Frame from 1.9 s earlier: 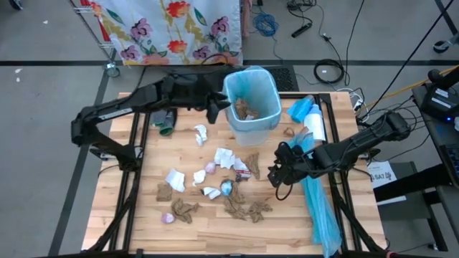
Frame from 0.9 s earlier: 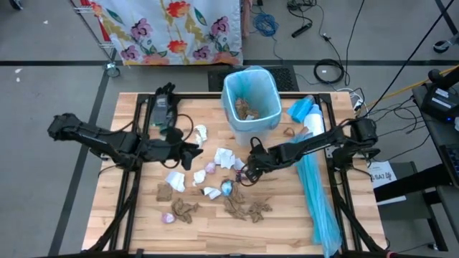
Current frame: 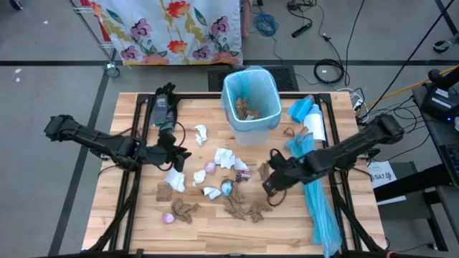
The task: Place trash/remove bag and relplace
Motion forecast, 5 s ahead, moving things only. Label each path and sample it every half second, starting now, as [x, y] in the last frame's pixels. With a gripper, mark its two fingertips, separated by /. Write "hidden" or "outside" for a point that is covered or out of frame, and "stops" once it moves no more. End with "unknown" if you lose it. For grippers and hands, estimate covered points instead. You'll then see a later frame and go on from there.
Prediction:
crumpled brown paper: [265, 171] [263, 140] [262, 109] [258, 91] [248, 113] stops
crumpled white tissue: [201, 134] [201, 134] [201, 134] [201, 134] [201, 134] [201, 134] [202, 134] [203, 129] [213, 119] [235, 105] [253, 99]
robot's left gripper: [188, 150]/[192, 154] [193, 144]/[197, 148] [199, 137]/[202, 140] [199, 133]/[202, 136] [198, 133]/[202, 136] [199, 136]/[202, 140] [198, 140]/[200, 142] [202, 140]/[202, 140] [202, 114]/[202, 114] [229, 91]/[229, 91] [248, 90]/[250, 95]
robot's right gripper: [269, 179]/[269, 179] [273, 162]/[273, 162] [265, 112]/[265, 112] [258, 98]/[261, 96] [269, 103]/[276, 99] [278, 115]/[285, 112] [278, 118]/[284, 115] [285, 123]/[293, 120] [288, 139]/[296, 136] [269, 164]/[275, 163] [262, 168]/[268, 166]

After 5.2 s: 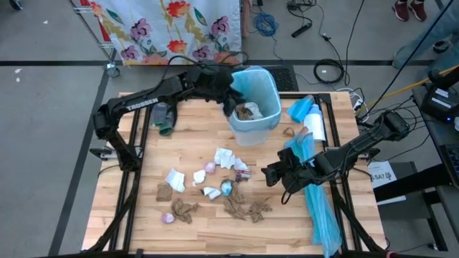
crumpled brown paper: [234, 192] [234, 192] [234, 192] [231, 192] [228, 191] [226, 184] [233, 143] [238, 105] [246, 106] stops
blue wrapper ball: [227, 188] [227, 188] [227, 188] [222, 191] [217, 193] [211, 196] stops
small white paper scrap: [211, 192] [211, 192] [211, 192] [208, 193] [206, 193] [201, 195] stops
robot's left gripper: [242, 95]/[245, 101] [218, 120]/[220, 126] [201, 149]/[205, 153] [196, 163]/[198, 168] [190, 162]/[192, 167] [187, 161]/[189, 167] [187, 163]/[189, 169] [187, 161]/[190, 166] [188, 154]/[191, 159] [188, 165]/[191, 170] [198, 169]/[201, 173]
robot's right gripper: [262, 169]/[268, 166] [262, 175]/[267, 170] [251, 189]/[255, 183] [239, 195]/[243, 190] [231, 192]/[231, 191] [238, 189]/[238, 189] [243, 148]/[243, 148] [249, 101]/[249, 101] [248, 97]/[252, 95] [254, 129]/[259, 125] [270, 173]/[275, 169]

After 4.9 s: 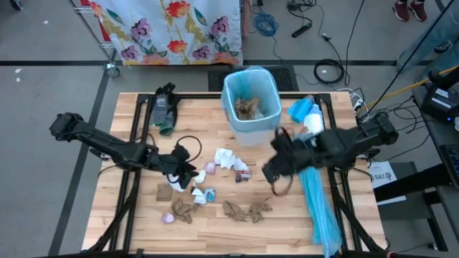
pink wrapper ball: [210, 168] [210, 168] hidden hidden [219, 126] [238, 96] [245, 107] [246, 116] stops
robot's left gripper: [197, 169]/[199, 174] [207, 163]/[211, 168] [211, 164]/[215, 168] [214, 162]/[215, 163] [219, 132]/[219, 132] [239, 94]/[240, 95] [243, 87]/[248, 92] [218, 117]/[223, 126] [178, 162]/[184, 170] [163, 202]/[166, 210] [164, 209]/[167, 218]
robot's right gripper: [266, 165]/[271, 161] [285, 191]/[291, 187] [295, 194]/[301, 191] [295, 194]/[301, 191] [286, 196]/[291, 193] [276, 201]/[281, 198] [271, 199]/[275, 196] [266, 188]/[271, 185] [264, 184]/[268, 181] stops

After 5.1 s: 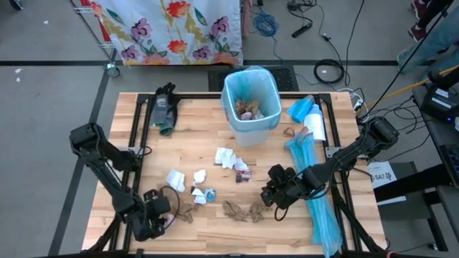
pink wrapper ball: [168, 219] [165, 209] [165, 191] [190, 147] [224, 110] [247, 96] [250, 100] [251, 107] stops
robot's left gripper: [166, 210]/[168, 219] [168, 215]/[168, 216] [164, 194]/[164, 194] [186, 149]/[186, 149] [219, 112]/[219, 112] [247, 92]/[248, 94] [239, 92]/[242, 97] [215, 108]/[217, 115] [197, 156]/[199, 163] [208, 184]/[210, 190] [212, 194]/[214, 198]

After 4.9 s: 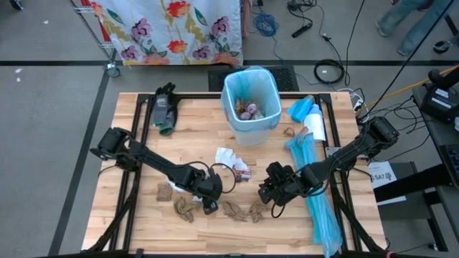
blue wrapper ball: hidden [213, 188] [222, 143] hidden hidden hidden hidden hidden hidden hidden hidden
robot's left gripper: [211, 194]/[213, 199] [212, 185]/[212, 185] [219, 141]/[219, 141] [239, 99]/[239, 100] [244, 85]/[247, 90] [225, 110]/[226, 117] [202, 141]/[204, 148] [185, 150]/[187, 155] [179, 149]/[181, 155] stops
robot's right gripper: [260, 185]/[264, 181] [260, 185]/[264, 181] [259, 185]/[263, 181] [258, 184]/[263, 181] [256, 177]/[261, 175] [256, 176]/[261, 174] [248, 181]/[252, 177] [236, 180]/[241, 177] [233, 175]/[239, 173] [240, 179]/[242, 179] [243, 179]/[243, 179]

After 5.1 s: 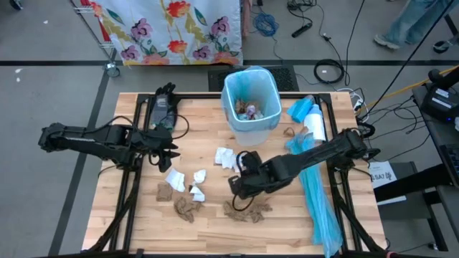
robot's right gripper: [244, 175]/[244, 175] [240, 125]/[240, 125] [244, 94]/[247, 93] [254, 109]/[262, 106] [246, 157]/[254, 154] [233, 172]/[240, 169] [229, 159]/[234, 158] [228, 166]/[228, 166] [233, 164]/[235, 164] [230, 161]/[238, 160] [225, 165]/[225, 165]

